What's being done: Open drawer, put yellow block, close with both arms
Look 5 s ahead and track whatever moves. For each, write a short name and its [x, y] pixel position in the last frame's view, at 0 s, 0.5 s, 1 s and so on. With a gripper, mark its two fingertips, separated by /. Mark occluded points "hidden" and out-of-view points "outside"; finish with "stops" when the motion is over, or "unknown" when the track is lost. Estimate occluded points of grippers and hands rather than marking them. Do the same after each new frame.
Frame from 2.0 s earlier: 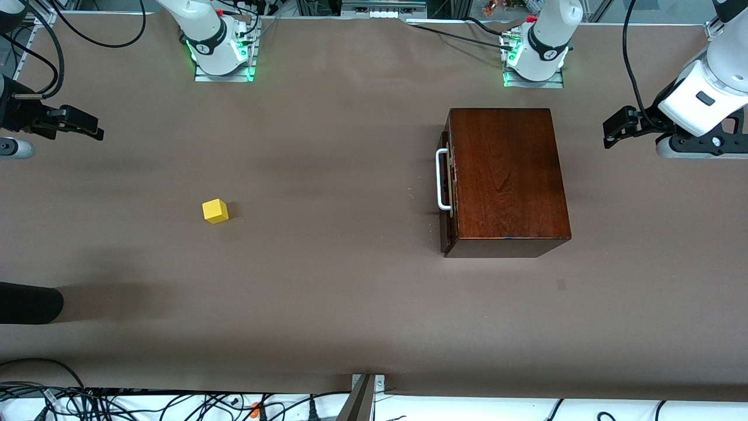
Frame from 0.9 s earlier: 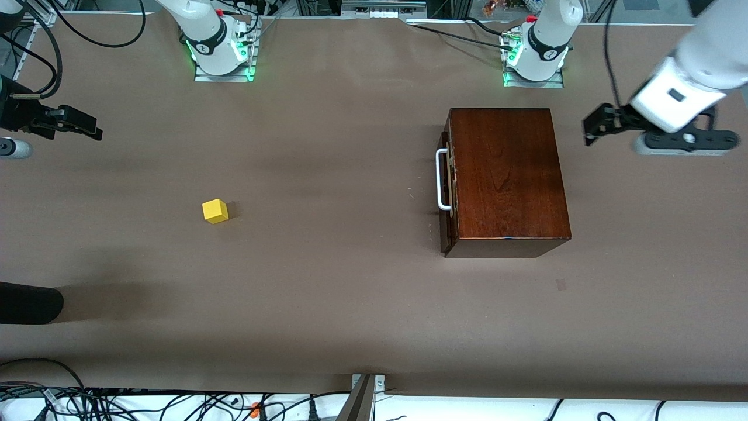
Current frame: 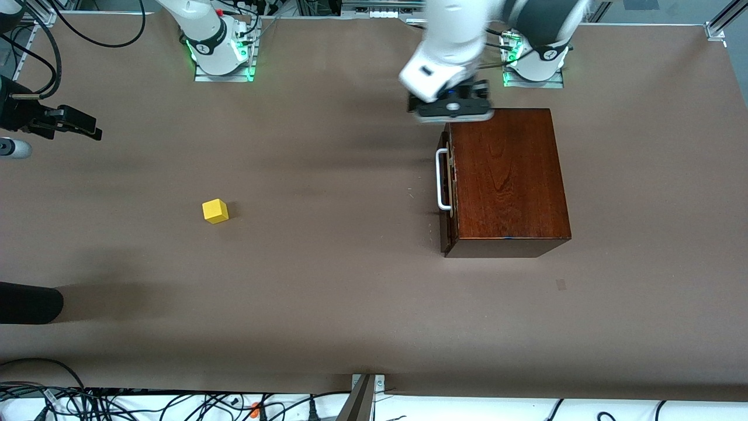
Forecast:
wooden drawer with white handle: [497, 182] [497, 182] [497, 182] [497, 182] [497, 182] [493, 182] [481, 182] [473, 182] [461, 182] [448, 182] [441, 182]
robot's left gripper: [423, 119]/[464, 118] [407, 156]/[443, 154] [410, 166]/[444, 165] [411, 171]/[444, 170] [407, 174]/[439, 172] [401, 175]/[434, 174] [390, 174]/[422, 173] [382, 174]/[413, 173] [369, 174]/[401, 173] [360, 174]/[391, 174] [343, 176]/[375, 177]

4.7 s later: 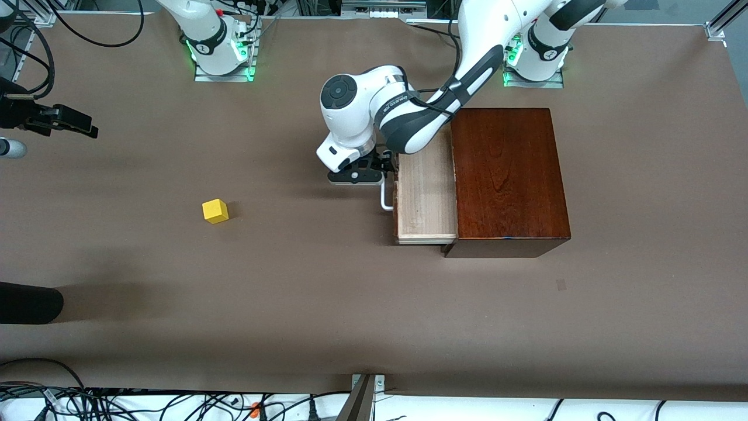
yellow block: [215, 210] [215, 210] [215, 210] [215, 210] [215, 210] [216, 210] [223, 209] [246, 203] [270, 197] [300, 186] [344, 165]
robot's left gripper: [351, 174]/[383, 175] [343, 175]/[377, 175] [391, 166]/[431, 162] [462, 179]/[505, 174] [564, 164]/[611, 165] [625, 146]/[676, 151] stops
robot's right gripper: [52, 132]/[94, 134] [69, 146]/[111, 145] [105, 159]/[143, 154] [161, 198]/[193, 187] [180, 212]/[210, 200] [201, 216]/[228, 203] [210, 213]/[227, 205] [205, 214]/[221, 207] [238, 206]/[255, 204] [298, 181]/[315, 186] [345, 151]/[361, 162]

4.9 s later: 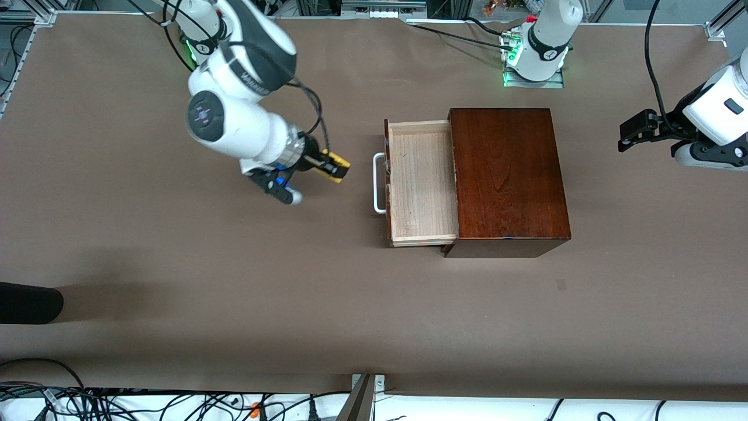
yellow block: [334, 167] [369, 158] [399, 151] [403, 153] [407, 155] stops
robot's left gripper: [621, 147]/[671, 151] [619, 146]/[668, 151] [618, 146]/[667, 151] [617, 146]/[667, 151] [616, 147]/[665, 152] [610, 147]/[659, 153] [550, 140]/[593, 153] [445, 123]/[478, 152] [380, 128]/[386, 164] [368, 152]/[364, 183] [379, 160]/[375, 191]
robot's right gripper: [329, 161]/[345, 171] [384, 132]/[397, 146] [401, 143]/[410, 159] [405, 150]/[412, 166] [403, 142]/[416, 169] [361, 140]/[382, 168] [275, 175]/[308, 194] [155, 196]/[196, 195] [55, 160]/[102, 155] [35, 143]/[82, 141] [35, 142]/[82, 140]

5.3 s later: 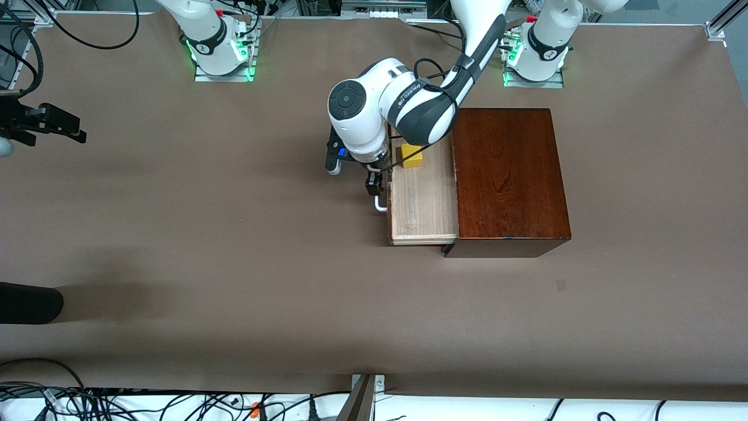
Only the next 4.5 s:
yellow block: [411, 156] [432, 156] hidden hidden hidden hidden hidden hidden hidden hidden
wooden drawer with white handle: [438, 182] [459, 182] [483, 182] [490, 182] [494, 182] stops
robot's left gripper: [384, 158]/[380, 190] [407, 159]/[406, 192] [431, 161]/[432, 194] [448, 161]/[450, 195] [431, 160]/[438, 192] [396, 148]/[427, 169] [471, 145]/[518, 150] [586, 162]/[634, 165] [608, 148]/[654, 149] [609, 138]/[655, 141]
robot's right gripper: [36, 141]/[82, 139] [38, 132]/[83, 130] [35, 125]/[79, 124] [33, 118]/[76, 118] [34, 119]/[78, 118] [32, 122]/[76, 121] [23, 136]/[69, 136] stops

